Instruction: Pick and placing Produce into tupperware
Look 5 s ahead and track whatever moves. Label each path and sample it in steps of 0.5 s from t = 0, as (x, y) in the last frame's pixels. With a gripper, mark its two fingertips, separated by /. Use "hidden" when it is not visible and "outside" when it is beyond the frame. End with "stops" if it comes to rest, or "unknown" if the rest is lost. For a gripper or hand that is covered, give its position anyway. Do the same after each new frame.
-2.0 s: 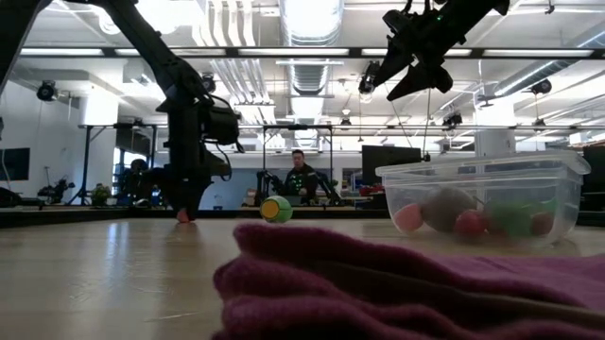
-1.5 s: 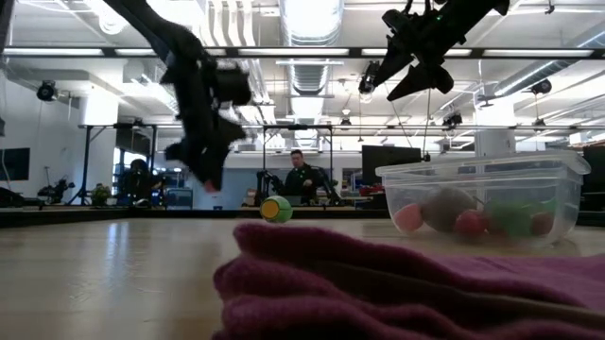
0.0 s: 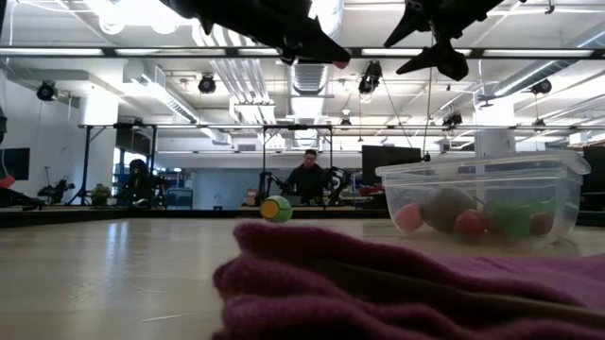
pink toy strawberry: (340, 60) (348, 29) (349, 11) (350, 14) (355, 13) (362, 16) (367, 16) (370, 14) stops
robot's left gripper: (340, 49)/(343, 46) (342, 26)/(346, 24) (344, 4)/(348, 1) (346, 14)/(349, 12) (350, 9)/(354, 6) (357, 12)/(362, 10) (361, 10)/(365, 6) (362, 6)/(366, 2) stops
robot's right gripper: (384, 51)/(396, 74) (364, 19)/(374, 47) (354, 5)/(361, 36) outside/(363, 29) outside/(365, 22) outside/(366, 24) outside/(366, 26) (362, 1)/(369, 32) outside/(368, 28) outside/(368, 28) (363, 3)/(368, 25)

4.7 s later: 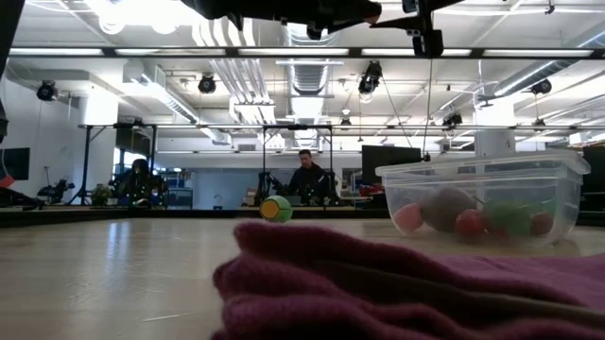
pink toy strawberry: (372, 13) (372, 12) (408, 30) (453, 51) (498, 73) (497, 120) (485, 174) (480, 195) stops
robot's left gripper: (365, 5)/(369, 1) (365, 6)/(368, 1) (363, 10)/(370, 1) (348, 35)/(355, 29) (313, 60)/(319, 56) (280, 100)/(287, 95) (255, 127)/(267, 120) (258, 186)/(273, 178) (271, 185)/(289, 177) (271, 177)/(297, 165) (271, 194)/(298, 186)
robot's right gripper: (362, 0)/(368, 27) (363, 4)/(367, 24) (363, 3)/(367, 22) (370, 1)/(374, 20) (470, 51)/(481, 69) (484, 144)/(500, 157) (435, 106)/(477, 132) (445, 89)/(489, 111) (475, 89)/(507, 106) (477, 83)/(507, 99) (479, 83)/(506, 99)

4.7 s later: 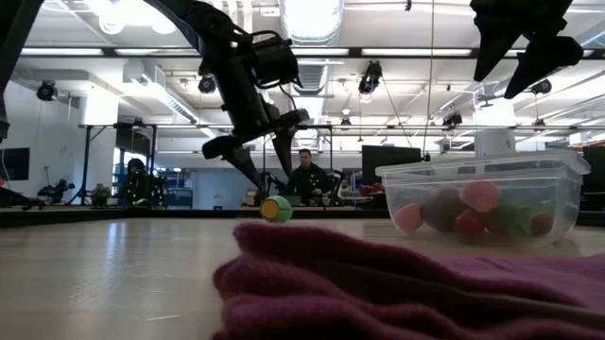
pink toy strawberry: (480, 195) (480, 195) (480, 195) (480, 195) (480, 195) (480, 195) (480, 195) (470, 196) (454, 197) stops
green toy vegetable with orange end: (276, 210) (275, 210) (275, 209) (288, 195) (357, 128) (414, 97) (442, 118) (526, 185) (527, 200) stops
robot's left gripper: (267, 180)/(293, 170) (265, 204)/(293, 196) (268, 218)/(297, 212) (276, 217)/(295, 212) (359, 129)/(372, 111) (414, 93)/(425, 66) (450, 102)/(465, 68) (444, 120)/(468, 70) (421, 86)/(433, 37) outside outside
robot's right gripper: (478, 83)/(506, 99) (479, 83)/(506, 99) (478, 84)/(504, 98) (477, 84)/(503, 98) (478, 85)/(505, 99) (490, 82)/(518, 96) (495, 81)/(522, 96) (497, 82)/(524, 97) (498, 82)/(522, 96) (481, 48)/(496, 65) outside

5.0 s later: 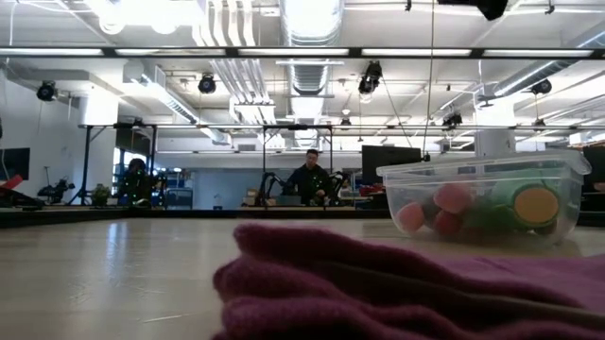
robot's left gripper: outside outside outside (132, 20)/outside (130, 33)/outside (135, 45)/outside (137, 53)/(93, 1) stops
robot's right gripper: outside outside (480, 13)/(483, 53) outside outside/(482, 29) (543, 2)/(489, 50) (546, 23)/(489, 72) (534, 46)/(483, 93) stops

